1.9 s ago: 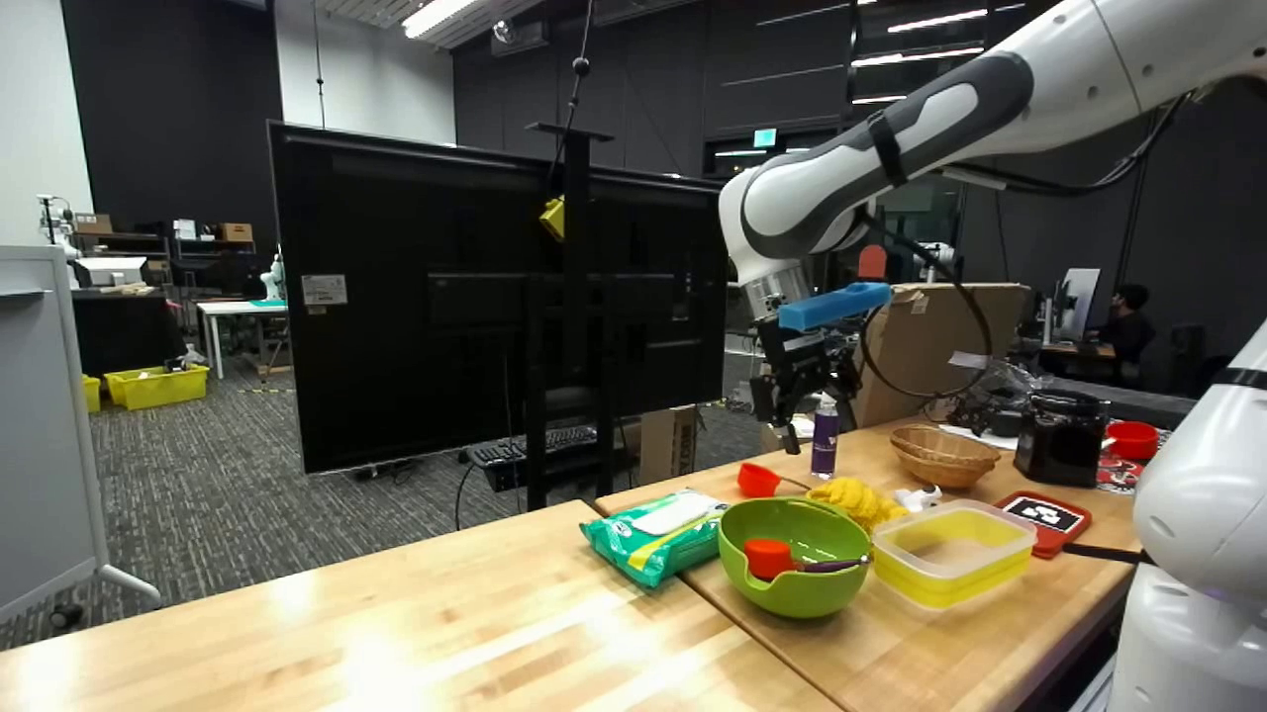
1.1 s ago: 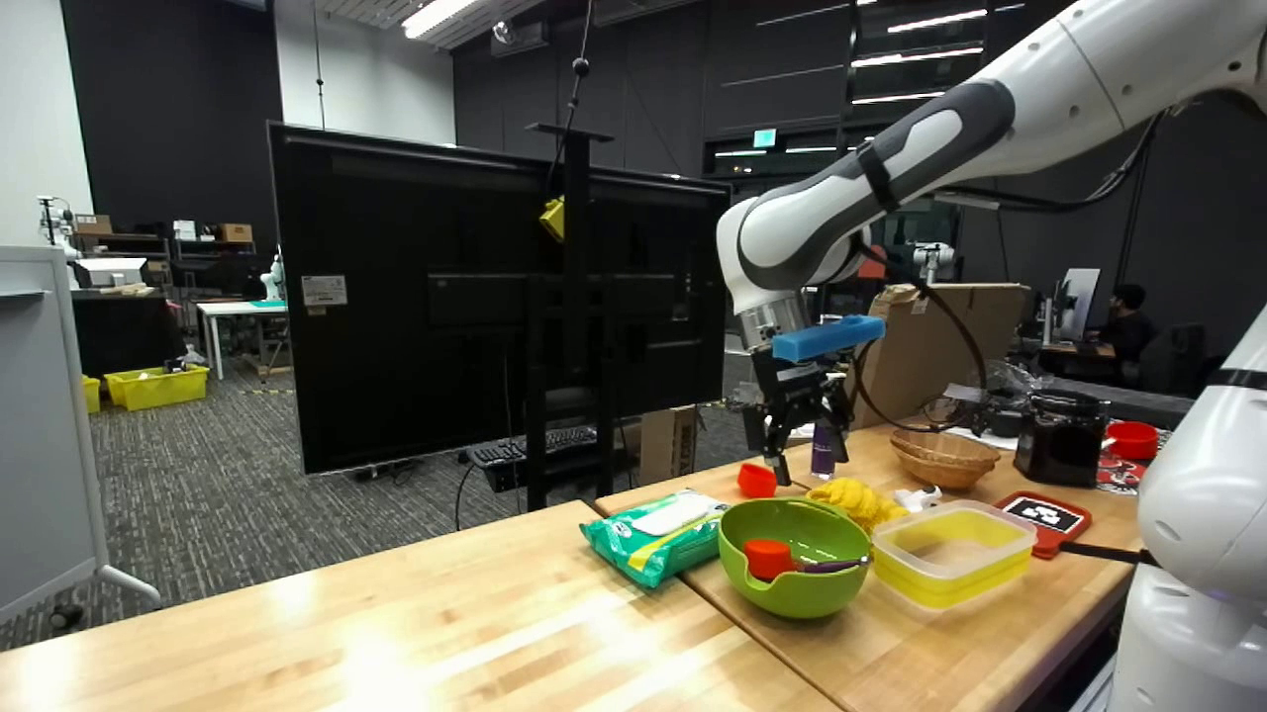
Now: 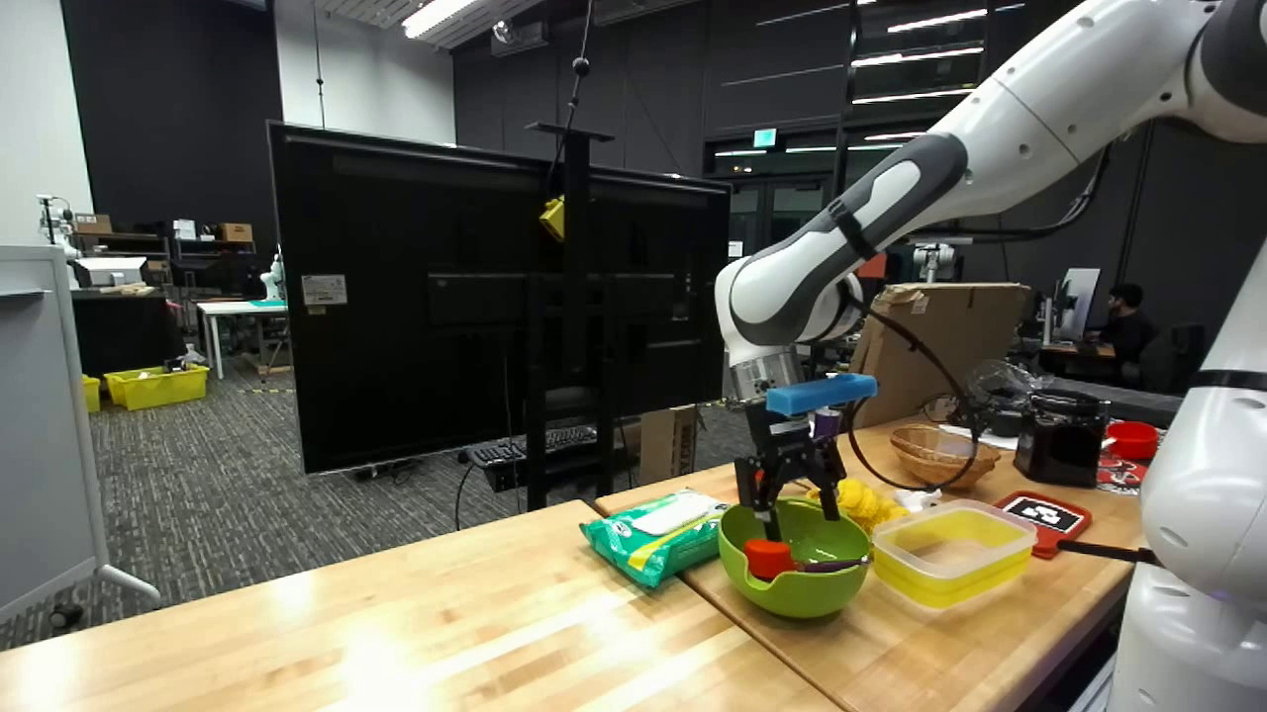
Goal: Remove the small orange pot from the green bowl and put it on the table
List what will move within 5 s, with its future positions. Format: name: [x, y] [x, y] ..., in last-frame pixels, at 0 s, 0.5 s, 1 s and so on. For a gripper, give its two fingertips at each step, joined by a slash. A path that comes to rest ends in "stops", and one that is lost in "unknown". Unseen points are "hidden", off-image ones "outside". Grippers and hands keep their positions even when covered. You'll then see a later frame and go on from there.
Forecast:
small orange pot with metal handle: [772, 560] [772, 560] [772, 560] [772, 560] [776, 560] [778, 560] [777, 546] [775, 512] [772, 481] [768, 460] [762, 458]
gripper: [830, 519]/[777, 538] [825, 531]/[774, 551] [805, 544]/[757, 563] [798, 552]/[752, 571] [793, 562]/[763, 575] [793, 562]/[763, 575] [790, 555]/[760, 567] [789, 524]/[759, 536] [788, 485]/[758, 497] [786, 459]/[755, 471] [783, 458]/[752, 470]

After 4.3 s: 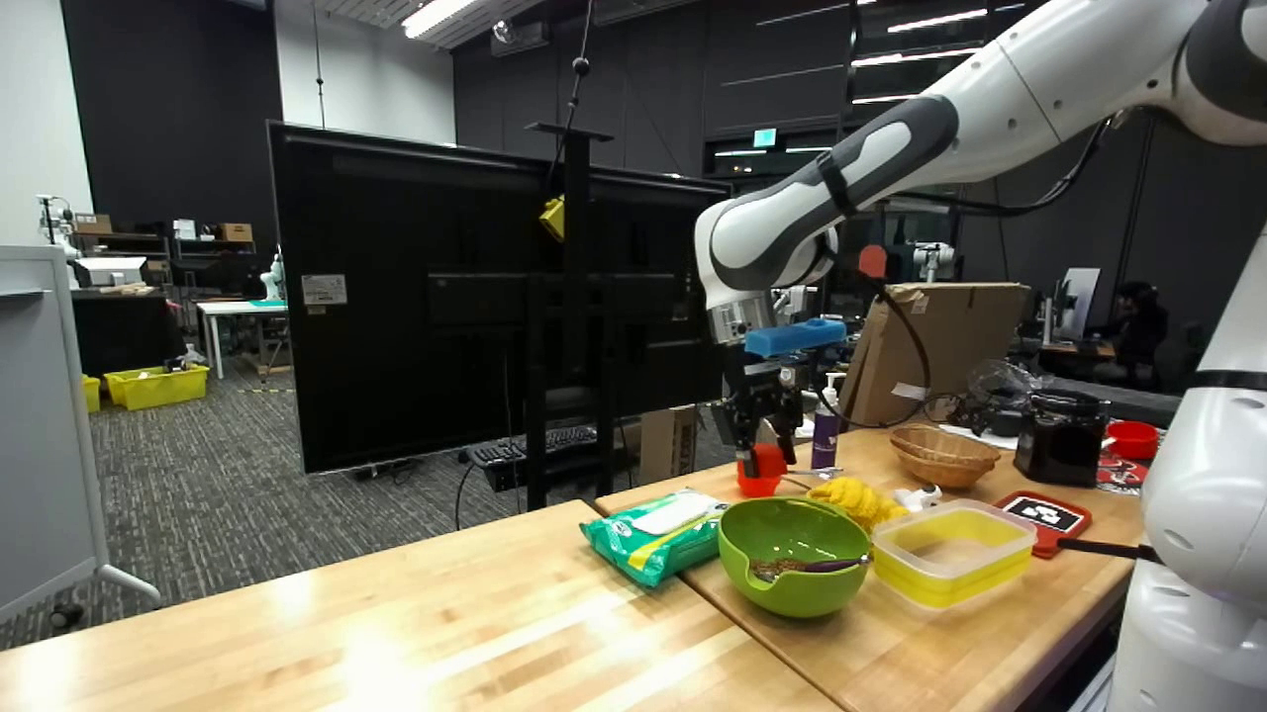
small orange pot with metal handle: [770, 461] [764, 459] [756, 458] [740, 474] [726, 510] [720, 555] [724, 601] [728, 647] [727, 667] [725, 678] [723, 678]
gripper: [787, 464]/[756, 476] [785, 458]/[754, 469] [778, 459]/[746, 471] [761, 472]/[729, 486] [748, 509]/[707, 523] [741, 559]/[695, 574] [739, 598]/[693, 615] [747, 645]/[700, 667] [754, 677]/[707, 701] [761, 674]/[698, 707] [761, 666]/[688, 703]

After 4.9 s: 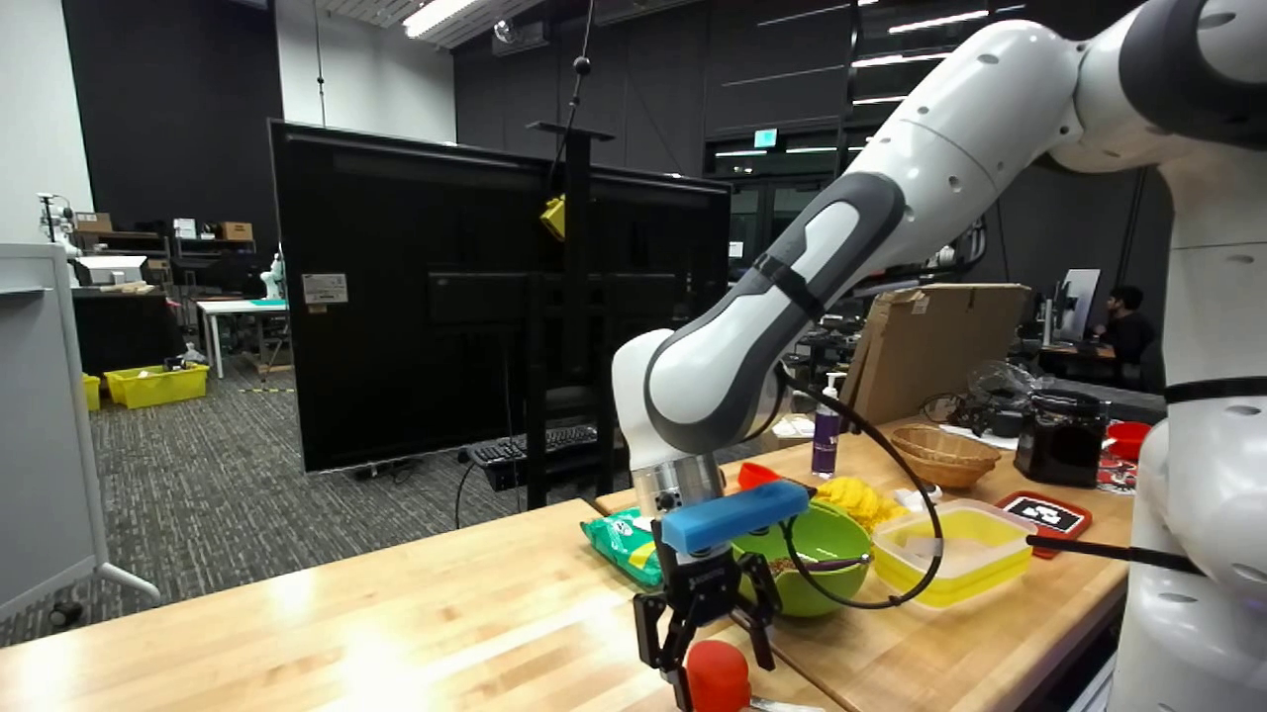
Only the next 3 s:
gripper: [762, 666]/[689, 704] [753, 657]/[679, 691] [743, 625]/[669, 656] [741, 573]/[671, 603] [735, 536]/[665, 561] [745, 480]/[686, 504] [766, 432]/[718, 450]

